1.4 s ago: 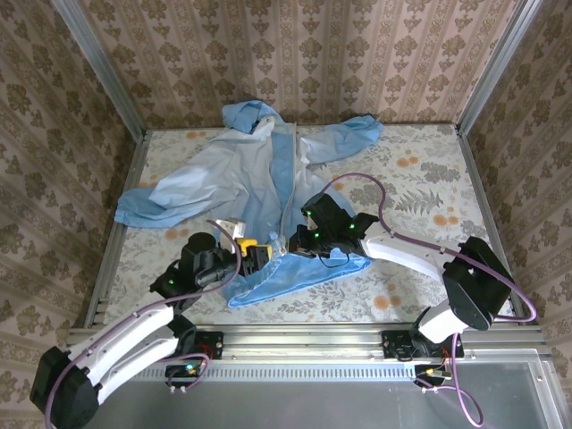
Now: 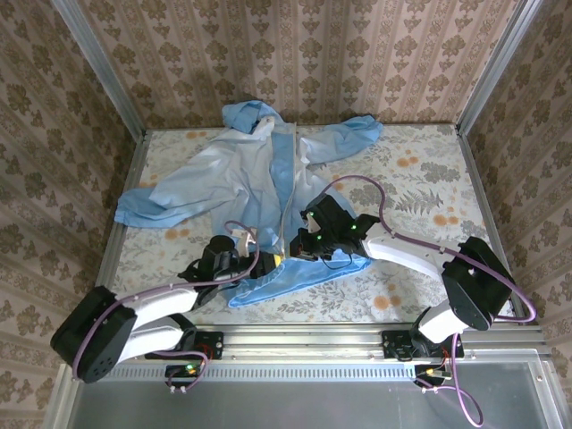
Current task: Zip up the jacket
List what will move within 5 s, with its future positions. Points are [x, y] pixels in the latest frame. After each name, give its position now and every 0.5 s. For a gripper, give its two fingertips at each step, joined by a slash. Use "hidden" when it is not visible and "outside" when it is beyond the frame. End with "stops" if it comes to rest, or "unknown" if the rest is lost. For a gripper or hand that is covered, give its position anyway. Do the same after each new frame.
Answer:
robot's left gripper: [278, 259]/[278, 259] [283, 261]/[283, 261] [283, 264]/[283, 264] [280, 268]/[280, 268] [274, 277]/[274, 277] [271, 276]/[271, 276] stops
robot's right gripper: [291, 253]/[291, 253] [296, 252]/[296, 252] [295, 254]/[295, 254] [291, 253]/[298, 255] [292, 246]/[305, 247] [288, 266]/[297, 257] [279, 283]/[288, 270] [282, 276]/[285, 271] [279, 278]/[285, 268] [274, 285]/[282, 270] [278, 279]/[280, 275]

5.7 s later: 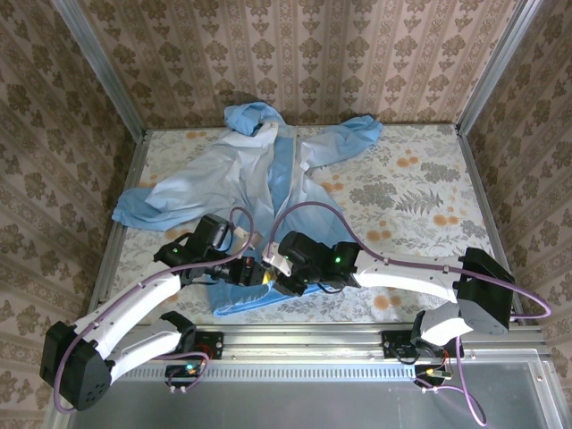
robot's left gripper: [268, 279]/[268, 279] [267, 280]/[267, 280] [267, 280]/[267, 280] [266, 279]/[266, 279] [266, 278]/[266, 278] [266, 280]/[266, 280] [266, 276]/[266, 276] [256, 271]/[266, 273] [260, 268]/[270, 268] [266, 269]/[266, 269] [265, 272]/[265, 272]
robot's right gripper: [277, 283]/[281, 275] [278, 279]/[281, 273] [275, 279]/[277, 275] [276, 272]/[276, 272] [277, 270]/[277, 270] [277, 272]/[277, 272] [279, 265]/[279, 265] [277, 259]/[277, 259] [275, 261]/[275, 261] [272, 264]/[273, 262] [271, 266]/[271, 266]

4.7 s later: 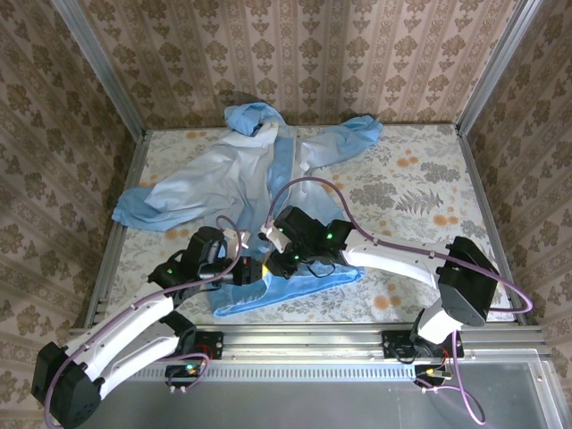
robot's left gripper: [265, 270]/[265, 270] [264, 272]/[264, 272] [262, 273]/[262, 273] [262, 268]/[262, 268] [261, 268]/[261, 268] [259, 271]/[259, 271] [256, 272]/[256, 272] [252, 267]/[264, 267] [256, 266]/[264, 263] [262, 266]/[262, 266] [257, 271]/[257, 271]
robot's right gripper: [269, 267]/[271, 265] [271, 266]/[271, 266] [269, 264]/[269, 264] [269, 256]/[269, 256] [270, 253]/[270, 253] [267, 250]/[267, 250] [267, 249]/[267, 249] [274, 249]/[274, 249] [269, 258]/[269, 258] stops

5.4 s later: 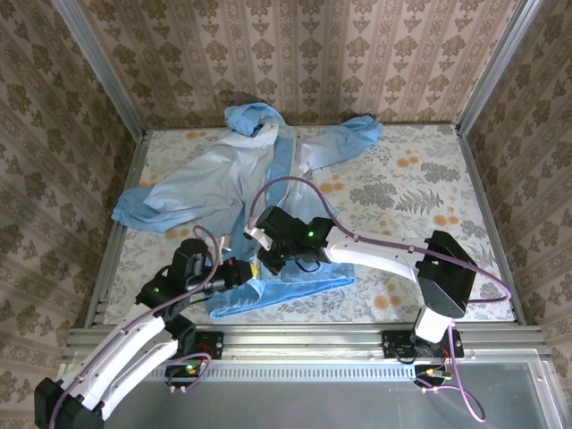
robot's left gripper: [255, 271]/[255, 271] [252, 275]/[252, 275] [251, 274]/[251, 274] [254, 280]/[254, 280] [253, 278]/[253, 278] [251, 280]/[251, 280] [251, 278]/[252, 278] [253, 279]/[254, 279] [254, 291]/[255, 291] [253, 290]/[253, 290] [251, 293]/[251, 293]
robot's right gripper: [264, 254]/[264, 254] [260, 248]/[260, 248] [259, 248]/[259, 248] [271, 228]/[271, 228] [269, 222]/[269, 222] [270, 218]/[270, 218] [266, 211]/[266, 211] [271, 205]/[271, 205] [294, 211]/[294, 211] [285, 178]/[285, 178] [289, 168]/[289, 168]

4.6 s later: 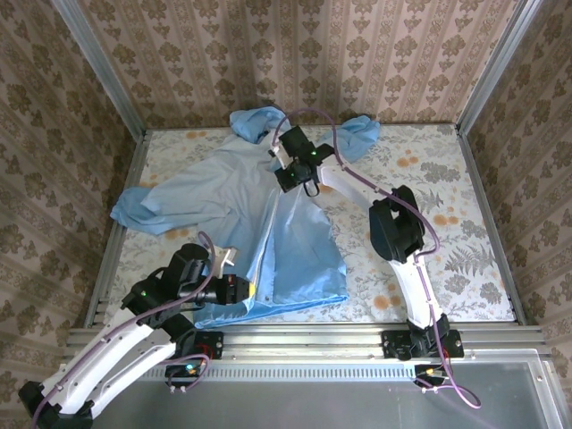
blue and white jacket: [253, 214] [254, 214] [255, 214] [265, 213] [274, 211] [278, 209] [277, 204] stops
robot's left gripper: [253, 290]/[253, 290] [250, 293]/[251, 293] [250, 294]/[250, 294] [249, 296]/[250, 296] [241, 294]/[242, 294] [230, 272]/[230, 272] [213, 250]/[213, 249] [201, 234]/[207, 230] [180, 218]/[197, 211] [148, 201]/[183, 198] [153, 211]/[186, 207]
robot's right gripper: [285, 178]/[285, 178] [290, 165]/[290, 165] [297, 150]/[297, 150] [320, 135]/[320, 135] [341, 125]/[341, 125] [353, 124]/[353, 124] [367, 133]/[367, 133] [376, 137]/[384, 136] [385, 138]/[405, 137] [375, 155]/[406, 154] [348, 172]/[377, 162]

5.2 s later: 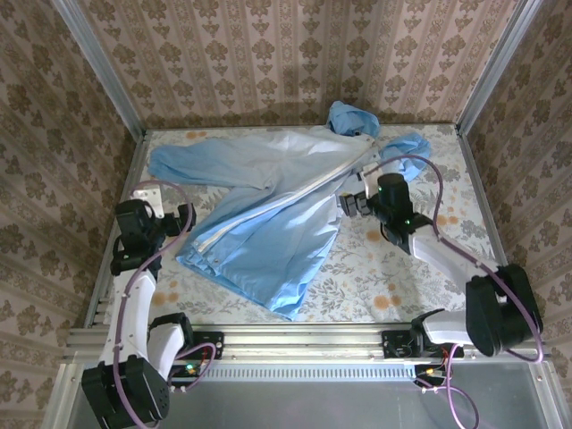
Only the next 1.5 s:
robot's left gripper: [154, 211]/[187, 207] [166, 217]/[197, 212] [170, 212]/[200, 209] [171, 205]/[201, 203]
robot's right gripper: [346, 193]/[376, 181] [375, 207]/[408, 204] [383, 195]/[416, 195] [385, 195]/[416, 196]

